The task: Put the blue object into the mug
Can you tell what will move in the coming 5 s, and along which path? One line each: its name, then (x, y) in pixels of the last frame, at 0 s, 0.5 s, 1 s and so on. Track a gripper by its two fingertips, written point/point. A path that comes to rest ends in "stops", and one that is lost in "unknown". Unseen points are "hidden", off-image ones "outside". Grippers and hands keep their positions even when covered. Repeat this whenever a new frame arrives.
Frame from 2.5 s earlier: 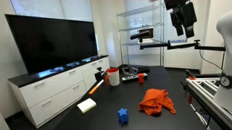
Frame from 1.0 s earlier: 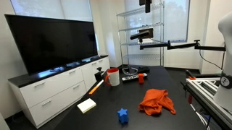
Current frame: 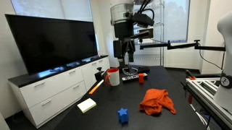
gripper: (131, 62)/(123, 67) (131, 63)/(123, 69) (134, 78)/(134, 89) (128, 86)/(132, 99) (132, 90)/(137, 102) (122, 96)/(124, 110) (119, 106)/(116, 125) (122, 97)/(118, 112) (127, 101)/(122, 116) (127, 103)/(121, 118) (125, 104)/(119, 119)

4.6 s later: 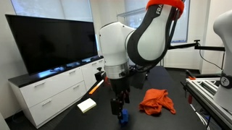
gripper: (127, 103)/(121, 118) (125, 105)/(119, 120) (128, 108)/(122, 123) (126, 111)/(120, 128) (124, 114)/outside (120, 113)/(114, 129) (121, 115)/(116, 128) (123, 111)/(117, 128) (126, 111)/(120, 128) (125, 110)/(119, 127) (124, 115)/(121, 124)

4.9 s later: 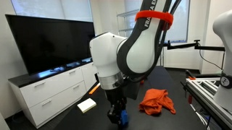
blue star-shaped block: (123, 117) (130, 118) (130, 118) (130, 118) (130, 118) (130, 118) (130, 118) (130, 118) (129, 120) (128, 120) (120, 102)
gripper: (124, 114)/(120, 125) (122, 116)/(121, 119) (122, 97)/(121, 98) (130, 97)/(126, 106) (134, 98)/(130, 112) (136, 104)/(133, 120) (133, 107)/(129, 124) (130, 110)/(125, 127) (128, 116)/(126, 125) (128, 116)/(125, 125) (120, 104)/(117, 110)

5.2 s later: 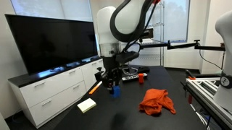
blue star-shaped block: (116, 91) (114, 74) (117, 64) (115, 65) (114, 66) (113, 67) (112, 67) (111, 68) (111, 69) hidden hidden
gripper: (117, 90)/(112, 94) (115, 73)/(110, 75) (120, 63)/(114, 64) (118, 65)/(113, 66) (117, 66)/(112, 67) (116, 67)/(111, 68) (115, 67)/(109, 68) (114, 68)/(109, 69) (114, 68)/(109, 69) (117, 66)/(106, 68) (117, 67)/(106, 70)

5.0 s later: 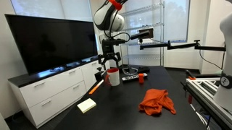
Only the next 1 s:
gripper: (117, 67)/(106, 70) (133, 75)/(124, 83) (135, 74)/(130, 84)

